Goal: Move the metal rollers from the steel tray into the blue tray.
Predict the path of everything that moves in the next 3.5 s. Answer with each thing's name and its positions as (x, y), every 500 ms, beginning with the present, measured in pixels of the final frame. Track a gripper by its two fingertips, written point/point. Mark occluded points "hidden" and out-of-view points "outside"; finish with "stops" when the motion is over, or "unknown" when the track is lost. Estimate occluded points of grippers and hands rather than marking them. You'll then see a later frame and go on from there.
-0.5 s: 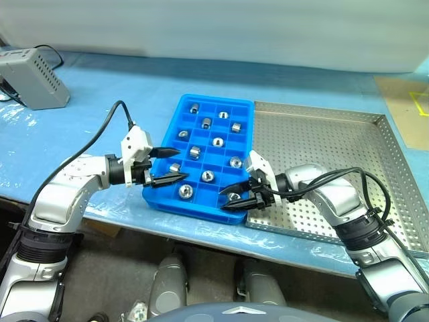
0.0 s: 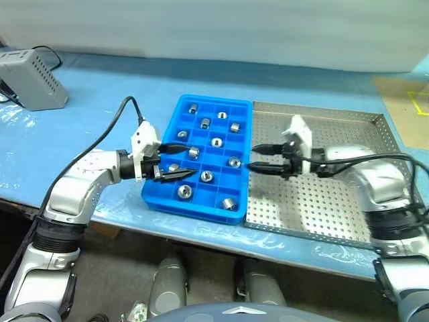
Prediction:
metal roller: (229, 204) (225, 204) (221, 204) stops
left gripper: (190, 148)/(197, 170) (186, 138)/(197, 157) (183, 129)/(196, 144) (183, 129)/(197, 144) (182, 133)/(197, 147) (182, 131)/(197, 146) (184, 128)/(199, 142) (185, 127)/(199, 142)
right gripper: (251, 149)/(247, 166) (271, 145)/(261, 158) (292, 142)/(275, 150) (291, 138)/(273, 147) (288, 139)/(271, 148) (288, 138)/(271, 147) (290, 138)/(272, 146) (290, 141)/(272, 149)

